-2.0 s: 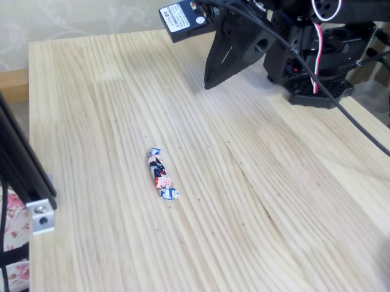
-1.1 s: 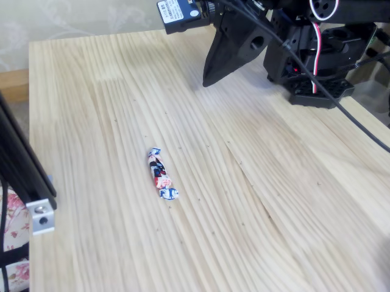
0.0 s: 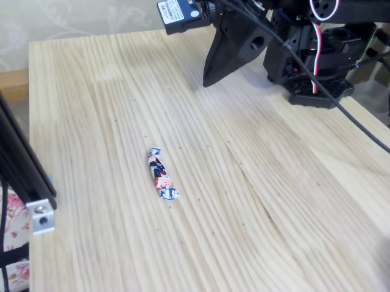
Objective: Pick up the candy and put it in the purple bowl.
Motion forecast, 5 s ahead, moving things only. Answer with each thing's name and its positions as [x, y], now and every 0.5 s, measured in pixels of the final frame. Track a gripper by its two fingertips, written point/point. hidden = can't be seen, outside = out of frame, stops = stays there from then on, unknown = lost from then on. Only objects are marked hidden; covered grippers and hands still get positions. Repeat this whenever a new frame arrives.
black gripper: [203, 84]/[205, 86] [203, 84]/[205, 86] [203, 84]/[205, 86] [203, 84]/[205, 87] [200, 86]/[203, 89] [175, 74]/[177, 77] [154, 71]/[158, 74] [140, 82]/[151, 86] [127, 93]/[143, 99] [129, 112]/[151, 117] [155, 142]/[183, 144]

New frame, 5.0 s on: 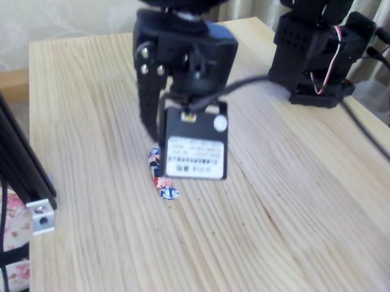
black gripper: [155, 142]/[183, 144] [145, 149]/[176, 150] [135, 155]/[169, 157] [130, 161]/[166, 164] [135, 167]/[169, 170] [140, 172]/[175, 174] [146, 177]/[178, 176] [154, 178]/[174, 175] [162, 168]/[182, 167] [170, 158]/[190, 158] [235, 154]/[258, 150]

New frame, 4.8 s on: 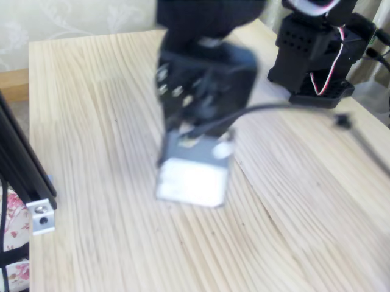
black gripper: [175, 152]/[195, 153] [326, 156]/[353, 146] outside outside outside outside outside outside outside outside outside

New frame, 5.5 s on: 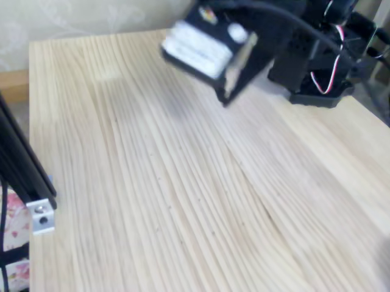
black gripper: [221, 103]/[226, 107] [212, 95]/[216, 98] [203, 86]/[206, 90] [198, 82]/[200, 85] stops

